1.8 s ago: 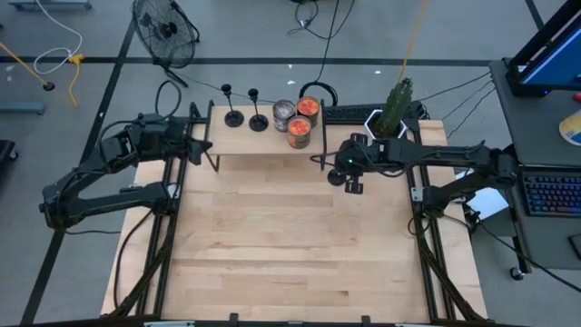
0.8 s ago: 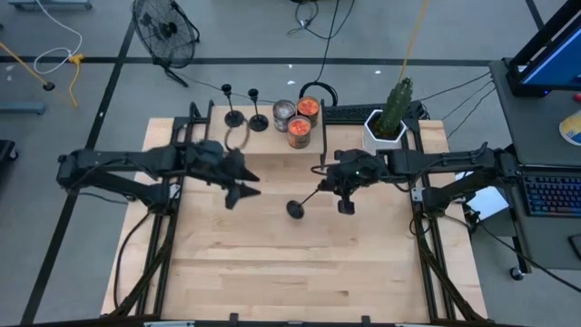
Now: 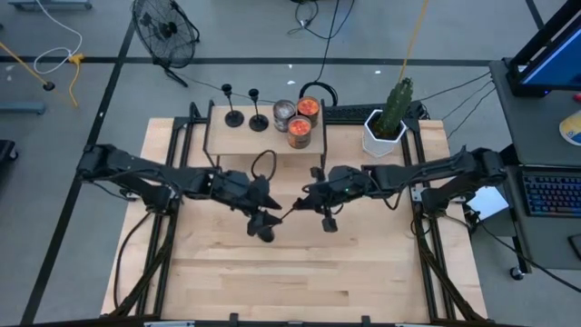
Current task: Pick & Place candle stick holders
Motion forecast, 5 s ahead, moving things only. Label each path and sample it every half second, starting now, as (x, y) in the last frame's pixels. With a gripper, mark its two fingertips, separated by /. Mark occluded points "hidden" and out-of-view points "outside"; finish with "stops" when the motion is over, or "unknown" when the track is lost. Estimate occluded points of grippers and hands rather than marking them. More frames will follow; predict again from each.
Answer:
black candlestick holder: (280, 221) (275, 237) (274, 239) (274, 239) (273, 239) (272, 235) (271, 228) (269, 222) (262, 197) (251, 160) (242, 129)
robot's left gripper: (282, 209)/(282, 222) (289, 218)/(290, 230) (295, 216)/(296, 228) (293, 224)/(293, 230) (293, 226)/(293, 227) (293, 226)/(293, 227) (290, 227)/(290, 228) (287, 223)/(287, 224) (270, 174)/(271, 176) (246, 127)/(248, 128) (248, 113)/(250, 114)
robot's right gripper: (298, 207)/(298, 207) (294, 221)/(294, 221) (294, 224)/(294, 224) (293, 224)/(293, 223) (293, 225)/(293, 224) (294, 228)/(292, 222) (298, 230)/(295, 218) (313, 213)/(312, 201) (331, 208)/(331, 202) (338, 199)/(338, 199) (342, 191)/(342, 191)

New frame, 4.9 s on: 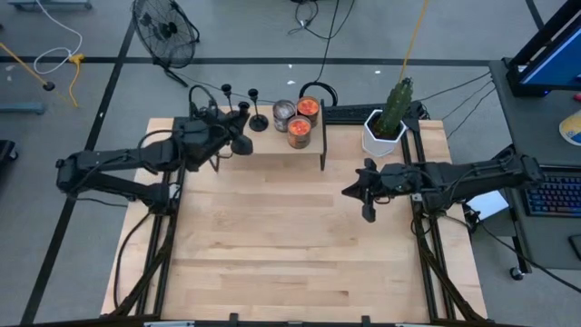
robot's left gripper: (247, 111)/(249, 113) (241, 113)/(242, 114) (235, 108)/(237, 109) (242, 108)/(244, 109) (241, 107)/(243, 108) (241, 108)/(244, 110) (238, 107)/(245, 111) (236, 106)/(246, 112) (232, 110)/(242, 116) (234, 122)/(243, 130) (235, 142)/(239, 150)
robot's right gripper: (341, 193)/(341, 193) (341, 186)/(341, 186) (342, 185)/(342, 185) (342, 185)/(342, 185) (342, 185)/(342, 185) (342, 184)/(342, 184) (342, 184)/(342, 184) (342, 184)/(342, 184) (342, 184)/(342, 184) (342, 184)/(342, 184) (347, 182)/(347, 182)

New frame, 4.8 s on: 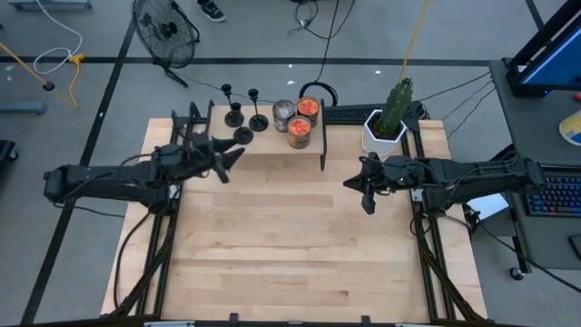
robot's left gripper: (241, 140)/(246, 149) (233, 155)/(233, 156) (233, 159)/(234, 162) (222, 178)/(221, 182) (208, 183)/(206, 187) (212, 190)/(211, 195) (211, 194)/(209, 198) (217, 196)/(216, 200) (219, 194)/(218, 198) (222, 189)/(222, 193) (225, 190)/(224, 194)
robot's right gripper: (343, 183)/(343, 183) (354, 181)/(354, 181) (359, 180)/(359, 180) (358, 183)/(358, 183) (368, 175)/(368, 175) (368, 181)/(368, 181) (372, 181)/(372, 181) (366, 188)/(366, 188) stops

